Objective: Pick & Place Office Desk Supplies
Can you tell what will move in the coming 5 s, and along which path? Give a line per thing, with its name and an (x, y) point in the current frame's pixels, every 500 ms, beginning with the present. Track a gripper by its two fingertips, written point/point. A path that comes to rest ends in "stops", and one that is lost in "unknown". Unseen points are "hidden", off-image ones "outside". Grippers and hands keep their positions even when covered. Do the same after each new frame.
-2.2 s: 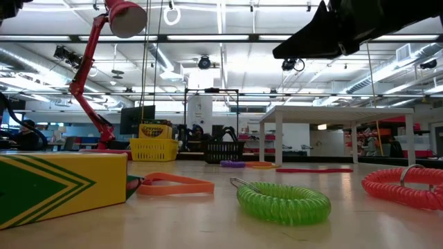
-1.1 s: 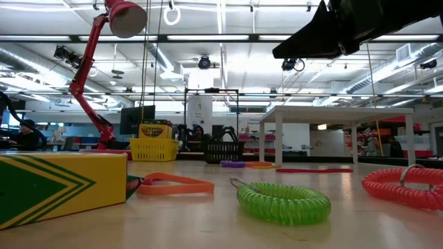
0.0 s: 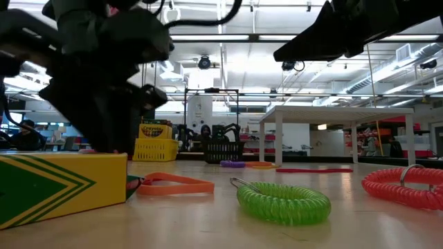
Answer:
red rubber band: hidden hidden (123, 123) (96, 97) (51, 52) hidden hidden hidden hidden hidden hidden
red rubber band: hidden hidden (147, 142) (143, 152) (138, 169) (136, 176) stops
robot's left gripper: (126, 156)/(107, 155) (129, 183)/(109, 186) (138, 113)/(137, 113) (116, 53)/(115, 53) (102, 2)/(101, 1) outside outside outside outside (113, 27)/(112, 27) (171, 30)/(170, 30)

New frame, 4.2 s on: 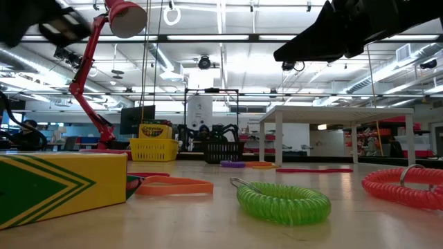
black coil keychain: hidden hidden hidden hidden hidden hidden hidden hidden hidden (360, 142) (319, 100)
red coil keychain: (414, 187) (414, 187) (414, 187) (414, 187) (414, 187) (414, 187) (414, 187) (414, 187) (409, 187) (400, 187) (400, 187)
robot's left gripper: (9, 43)/outside (149, 36)/(148, 36) (185, 33)/(185, 33) (185, 59)/(185, 59) (179, 76)/(179, 76) stops
robot's right gripper: (275, 56)/(275, 56) (275, 56)/(275, 56) (269, 60)/(269, 61) (267, 67)/(267, 67) (308, 95)/(307, 95) outside outside outside (401, 153)/(397, 152) (360, 146)/(357, 146) (310, 90)/(308, 91)

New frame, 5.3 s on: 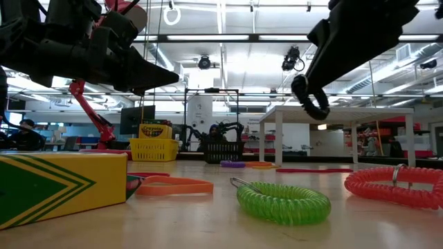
black coil keychain: (310, 98) (283, 89) (228, 78) (219, 112) (217, 134) hidden hidden hidden hidden hidden hidden
robot's left gripper: (179, 78)/(178, 77) (179, 78)/(178, 77) (179, 78)/(178, 77) (179, 77)/(178, 76) (179, 77)/(178, 77) (179, 74)/(179, 73) (193, 88)/(193, 87) (180, 105)/(179, 104) (156, 114)/(154, 114) (118, 128)/(104, 125) (107, 167)/(91, 170)
robot's right gripper: (306, 90)/(305, 90) (282, 84)/(281, 84) (222, 67)/(223, 67) (221, 107)/(222, 107) (222, 126)/(224, 125) (225, 98)/(227, 98) (244, 81)/(244, 81) (258, 56)/(258, 57) (267, 65)/(267, 65) stops

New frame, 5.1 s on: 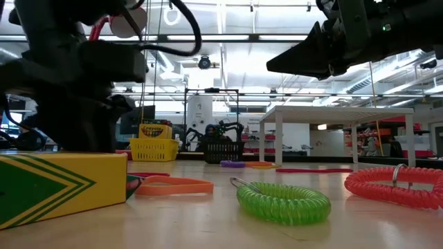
red rubber band: (136, 176) (131, 174) (127, 172) hidden hidden hidden hidden hidden hidden hidden hidden
robot's left gripper: (108, 169)/(94, 172) (105, 178)/(97, 179) (107, 146)/(106, 146) (75, 61)/(74, 61) outside outside outside outside outside outside outside

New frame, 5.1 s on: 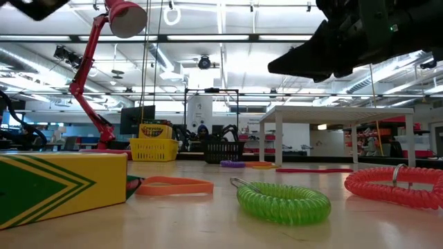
yellow and green crayon box: (54, 187) (54, 187) (54, 187) (54, 187) (41, 188) (40, 188) (38, 188) (42, 170) (51, 161) (58, 176) (61, 183)
orange rubber band: (174, 185) (174, 185) (174, 185) (174, 185) (169, 186) (167, 187) (165, 187) (164, 189) stops
robot's left gripper: outside (91, 99)/(45, 82) (165, 135)/(136, 121) (156, 174)/(132, 166) (134, 185)/(102, 174) (140, 154)/(108, 138) (118, 187)/(81, 174) (93, 178)/(92, 178) (128, 100)/(128, 100) (146, 129)/(127, 119) (164, 153)/(147, 145)
robot's right gripper: (269, 67)/(269, 68) (280, 91)/(280, 91) stops

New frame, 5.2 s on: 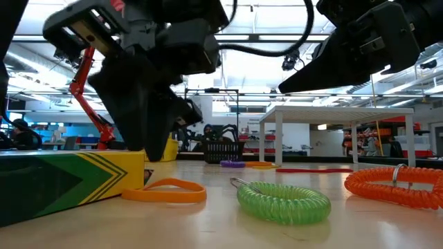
yellow and green crayon box: (61, 183) (59, 183) (64, 168) (98, 148) (128, 138) (137, 134) (134, 134) (134, 134) (134, 134) (137, 121) (147, 107)
robot's left gripper: (153, 161)/(134, 151) (137, 173)/(123, 165) (133, 148)/(132, 148) (147, 115)/(146, 115) (163, 98)/(163, 98) (160, 96)/(160, 96) (158, 96)/(151, 95) (169, 81)/(151, 71) (145, 113)/(124, 110) (137, 112)/(128, 111) (147, 89)/(141, 89)

